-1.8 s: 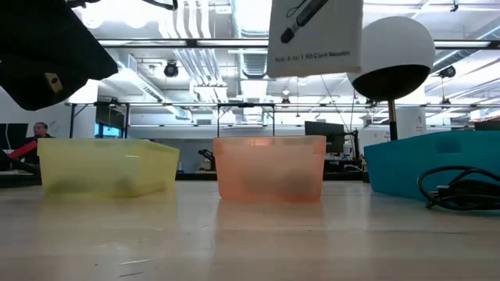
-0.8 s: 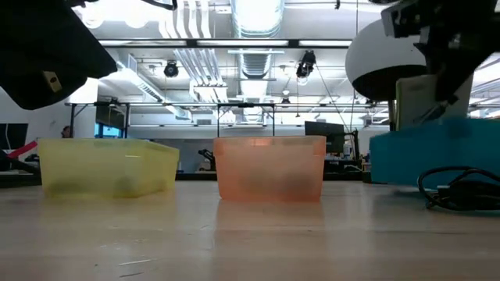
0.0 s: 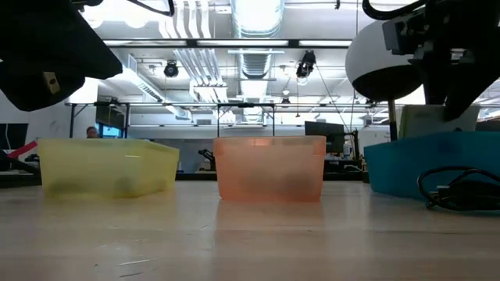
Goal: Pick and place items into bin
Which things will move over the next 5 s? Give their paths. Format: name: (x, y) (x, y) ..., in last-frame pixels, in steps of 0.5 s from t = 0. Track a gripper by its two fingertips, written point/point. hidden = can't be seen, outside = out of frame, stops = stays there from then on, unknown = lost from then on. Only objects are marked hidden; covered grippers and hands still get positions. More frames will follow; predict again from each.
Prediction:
white SD card reader box: (437, 146) hidden hidden hidden hidden hidden hidden hidden hidden hidden (353, 233)
coiled black cable: (471, 190) (471, 190) (471, 190) (471, 190) (471, 190) (471, 190) (471, 190) (471, 190) (464, 190) (446, 191) (428, 193)
robot's left gripper: (118, 71)/(118, 71) (118, 70)/(118, 70) (118, 70)/(118, 70) (107, 69)/(107, 69) (100, 66)/(100, 66) (93, 55)/(93, 55) (63, 16)/(63, 16) (68, 19)/(68, 19) (68, 20)/(68, 20) (68, 21)/(68, 21) (51, 43)/(47, 36)
robot's right gripper: (447, 121)/(434, 115) outside outside outside outside outside outside outside outside outside outside

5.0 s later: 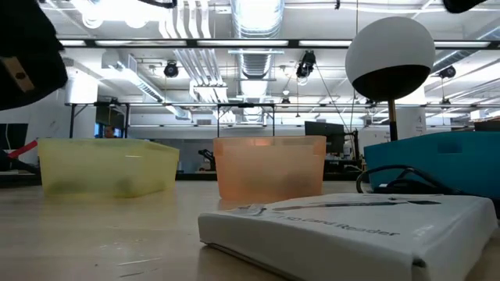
white SD card reader box: (353, 233) (353, 233) (346, 232) (311, 231) (306, 229) (295, 228) (282, 228) (272, 229) (219, 229) (241, 153) (375, 35)
robot's left gripper: (51, 43)/(47, 36) (132, 77)/(128, 56) (201, 133)/(201, 131) (219, 184)/(219, 183) (209, 228)/(209, 228) (193, 244)/(193, 244) (165, 264)/(165, 264) (149, 269)/(149, 269) (141, 273)/(141, 273) (175, 236)/(175, 235) (194, 160)/(194, 159)
robot's right gripper: outside outside outside (445, 223)/(445, 223) (406, 189)/(407, 190) outside (353, 149)/(427, 193) (341, 205)/(406, 239) (271, 184)/(328, 217) (240, 114)/(265, 133) (366, 23)/(371, 27)

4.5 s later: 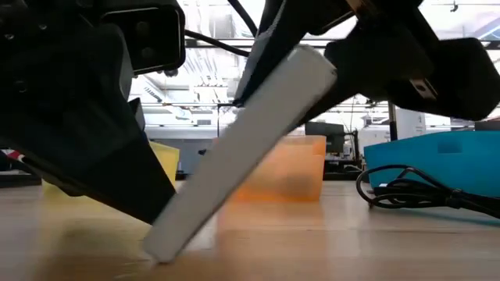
white SD card reader box: (241, 153) (375, 35) (471, 70) (446, 114) (437, 130) (441, 144) hidden hidden hidden hidden hidden
coiled black cable: (428, 193) (428, 193) (428, 193) (428, 193) (428, 193) (428, 193) (428, 193) (427, 193) (424, 194) (421, 194) (357, 159)
robot's left gripper: (175, 236)/(175, 235) (194, 160)/(194, 159) (187, 155)/(187, 153) (193, 125)/(193, 123) (196, 130)/(196, 128) (192, 138)/(192, 136) (190, 140)/(190, 138) (162, 138)/(162, 136) (153, 88)/(153, 86) (130, 58)/(130, 56) (115, 20)/(115, 18)
robot's right gripper: (240, 114)/(265, 133) (366, 23)/(371, 27) (479, 56)/(483, 57) (435, 110)/(438, 111) (425, 123)/(430, 124) (431, 122)/(456, 124) (448, 81)/(452, 93) outside outside (442, 222)/(453, 212) (416, 224)/(424, 222)

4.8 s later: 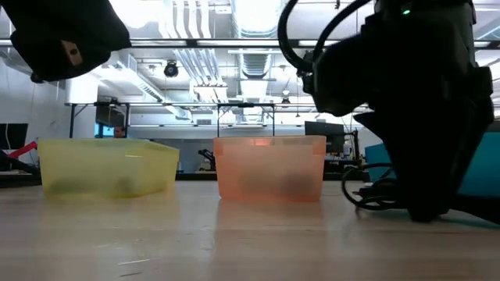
coiled black cable: (419, 194) (264, 105) (166, 67) (152, 104) (138, 139) (126, 160) (119, 173) stops
robot's left gripper: (123, 44)/(123, 42) outside (41, 7)/(41, 5) (30, 51)/(31, 45) (26, 60)/(28, 52) (24, 59)/(26, 50) outside outside outside outside (139, 19)/(134, 4)
robot's right gripper: (428, 227)/(439, 221) (355, 168)/(357, 169) (115, 50)/(116, 52) (93, 103)/(95, 104) (132, 125)/(137, 129) (122, 112)/(142, 126) (124, 25)/(148, 46) outside outside outside (310, 4)/(317, 21)

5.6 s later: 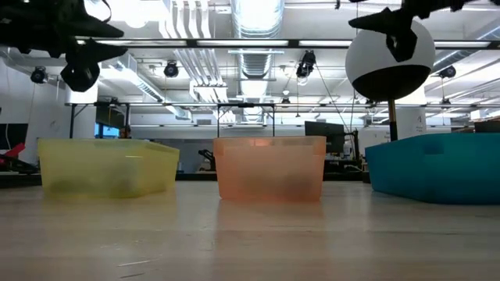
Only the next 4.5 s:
robot's left gripper: (128, 52)/(124, 39) (128, 52)/(126, 40) (127, 50)/(126, 38) (129, 52)/(127, 41) (121, 37)/(118, 23) (123, 35)/(120, 21) (128, 46)/(126, 33) (130, 50)/(129, 38) stops
robot's right gripper: (343, 6)/(343, 25) (353, 19)/(350, 37) (376, 25)/(370, 42) (384, 40)/(380, 54) (385, 57)/(382, 72) stops

